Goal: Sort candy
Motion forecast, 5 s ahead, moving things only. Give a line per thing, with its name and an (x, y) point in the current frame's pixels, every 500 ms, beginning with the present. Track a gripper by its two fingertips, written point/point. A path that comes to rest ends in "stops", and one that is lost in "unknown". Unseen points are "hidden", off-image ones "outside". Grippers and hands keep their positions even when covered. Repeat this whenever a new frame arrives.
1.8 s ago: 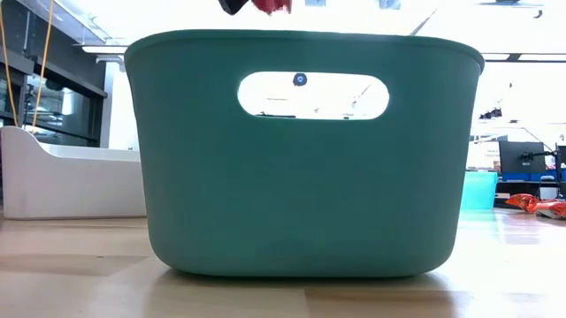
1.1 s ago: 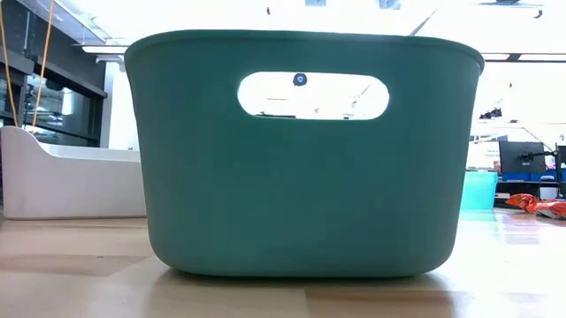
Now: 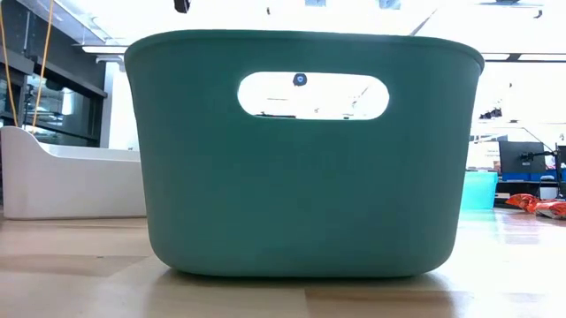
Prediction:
dark red candy bag: hidden hidden hidden hidden hidden hidden (262, 0) (274, 1) (274, 1) (270, 0) (294, 16)

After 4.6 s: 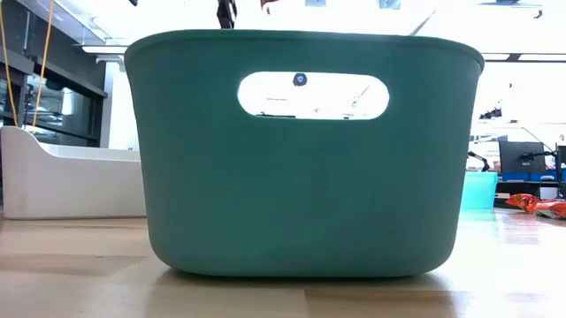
dark red candy bag: (269, 0) (300, 20) (327, 47) (349, 84) (367, 113) stops
left gripper: outside outside (288, 33)/(297, 30) (229, 93)/(245, 92) (172, 155)/(196, 155) (166, 168)/(187, 168) (187, 146)/(200, 146) (217, 124)/(228, 124) (246, 102)/(255, 102) outside outside
right gripper: outside outside outside outside outside (342, 13)/(355, 24) (333, 24)/(346, 30) (331, 19)/(341, 16) (329, 14)/(337, 3) outside outside

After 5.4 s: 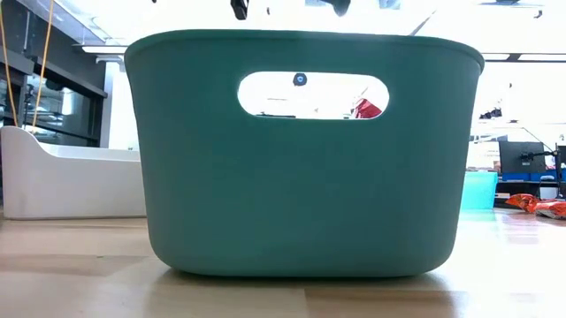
red and silver candy packet: (553, 209) (553, 209) (553, 209) (553, 209) (553, 209) (553, 209) (553, 209) (553, 209) (553, 209) (554, 209) (348, 6)
right gripper: outside outside (343, 36)/(348, 37) (406, 114)/(413, 117) (435, 147)/(449, 149) (442, 141)/(469, 143) (504, 166)/(535, 169) (528, 196)/(550, 192) (543, 211)/(557, 205) (490, 164)/(497, 162) (377, 50)/(382, 48)

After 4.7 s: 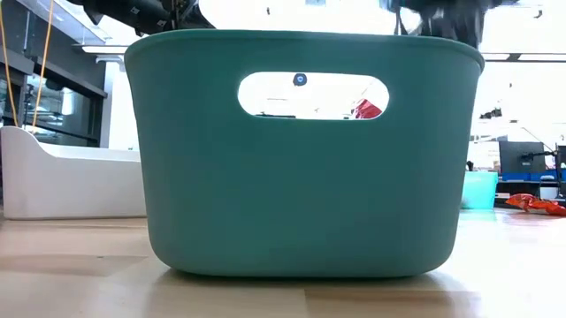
red and silver candy packet: hidden (348, 6) hidden hidden (467, 202) stops
orange-red candy packet: (536, 205) (536, 205) (536, 205) (536, 205) (536, 205) (536, 205) (536, 205) (537, 205) (496, 164) (426, 93) (370, 37)
right gripper: (424, 115)/(432, 115) (346, 7)/(349, 3) (349, 55)/(356, 57) (428, 140)/(439, 141) (433, 152)/(460, 155) (475, 153)/(497, 154) (503, 176)/(520, 172) (524, 205)/(539, 196) (491, 170)/(503, 164) (421, 97)/(429, 95) (364, 41)/(369, 42)

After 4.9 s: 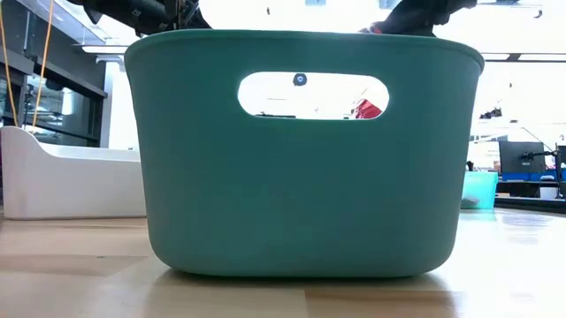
left gripper: (217, 124)/(230, 124) (217, 124)/(230, 124) (217, 124)/(230, 124) (217, 124)/(230, 124) (199, 145)/(219, 145) (173, 175)/(198, 175) (152, 197)/(177, 197) (154, 206)/(169, 206) (161, 204)/(172, 204) (168, 201)/(178, 201) (202, 175)/(211, 175)
right gripper: (364, 39)/(370, 41) (394, 88)/(400, 90) (419, 132)/(439, 134) (403, 141)/(425, 143) (391, 141)/(413, 143) (389, 145)/(411, 147) stops

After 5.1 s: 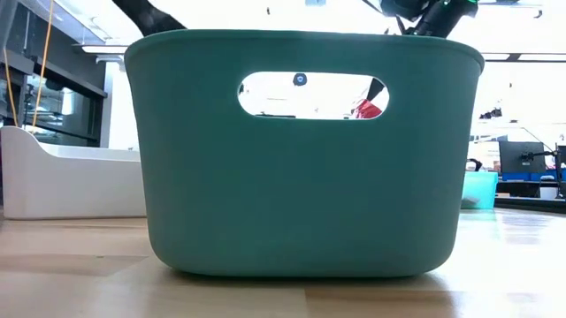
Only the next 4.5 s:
left gripper: (217, 163)/(225, 163) outside outside outside outside (287, 0)/(294, 0) (271, 47)/(279, 47) (251, 105)/(260, 105) (243, 128)/(252, 128) outside
right gripper: (389, 146)/(411, 148) (351, 47)/(372, 65) outside outside outside outside outside (433, 146)/(455, 152) (425, 132)/(447, 139) outside

